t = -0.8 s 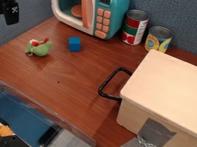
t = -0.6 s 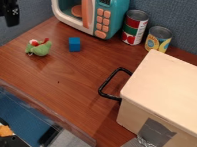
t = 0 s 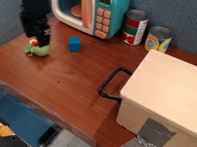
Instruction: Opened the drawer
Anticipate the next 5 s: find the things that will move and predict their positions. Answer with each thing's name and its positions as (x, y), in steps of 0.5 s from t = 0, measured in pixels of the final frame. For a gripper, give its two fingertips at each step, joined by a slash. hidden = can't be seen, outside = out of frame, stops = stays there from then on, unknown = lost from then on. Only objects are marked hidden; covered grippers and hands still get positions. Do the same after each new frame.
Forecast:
wooden drawer with red front and black handle: (160, 101) (160, 101) (160, 101) (160, 101) (159, 101) (157, 100) (155, 99) (137, 90) (119, 81) (113, 80) (112, 79)
black robot gripper: (30, 37)/(44, 46) (59, 49)/(74, 57) (81, 61)/(98, 69) (94, 73)/(111, 81) (99, 78)/(115, 84) (101, 80)/(112, 85) (102, 82)/(108, 85) (87, 71)/(93, 74) (71, 61)/(76, 64) (63, 56)/(72, 63) (62, 32)/(80, 45)

